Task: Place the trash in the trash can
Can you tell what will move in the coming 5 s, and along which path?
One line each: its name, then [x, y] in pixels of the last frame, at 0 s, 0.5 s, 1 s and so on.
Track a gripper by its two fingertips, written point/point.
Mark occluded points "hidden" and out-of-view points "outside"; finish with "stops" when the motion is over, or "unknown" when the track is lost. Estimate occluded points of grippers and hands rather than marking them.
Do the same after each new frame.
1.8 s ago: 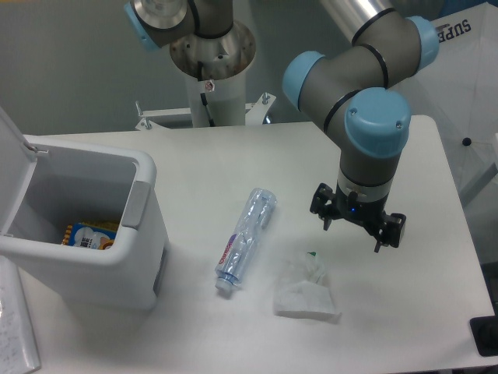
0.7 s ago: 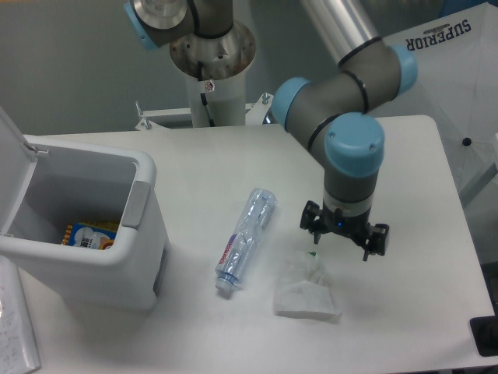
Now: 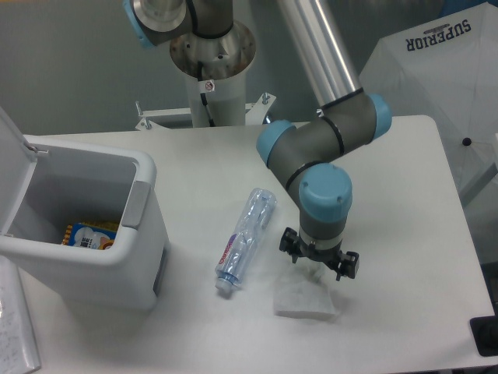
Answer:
crumpled white plastic wrapper: [304, 290] [304, 290] [298, 293] [297, 294] [291, 298] [247, 279] [175, 238] [99, 197] [67, 199] [96, 235] [98, 235]
gripper: [342, 270]/[302, 255] [338, 271]/[299, 256] [317, 266]/[315, 266] [322, 270]/[322, 270] [311, 276]/[311, 276] [289, 280]/[289, 280] [235, 247]/[235, 247] [124, 191]/[124, 191] [80, 181]/[61, 171] [104, 187]/[53, 158] [196, 222]/[136, 200]

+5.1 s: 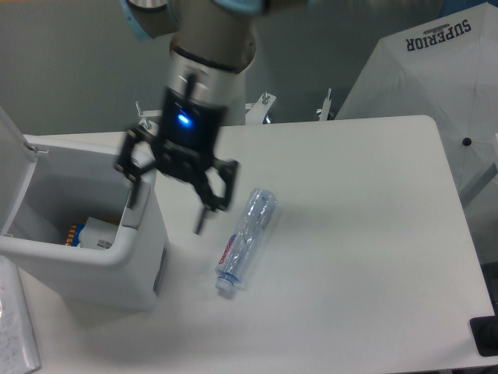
gripper: [207, 230]/[147, 209] [260, 275]/[204, 259] [282, 288]/[232, 278] [276, 282]/[230, 273] [270, 288]/[226, 279] [266, 291]/[223, 280] [254, 291]/[213, 279] [254, 292]/[216, 279] [247, 288]/[218, 278] [236, 284]/[228, 282] [233, 284]/[233, 284]

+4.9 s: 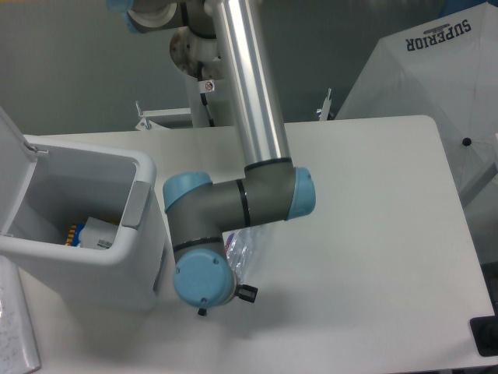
clear plastic bottle: [247, 239] [250, 254] [250, 270] [230, 270] [172, 238] [97, 194] [57, 189] [67, 213] [68, 231] [58, 237] [56, 237]
gripper: [231, 284]/[231, 284] [247, 292]/[247, 292] [257, 314]/[257, 314] [234, 300]/[234, 300] [172, 255]/[172, 255] [80, 175]/[80, 175] [24, 175]/[24, 175] [36, 200]/[28, 192] [79, 202]/[30, 152] [236, 223]/[175, 186] [354, 265]/[294, 243]

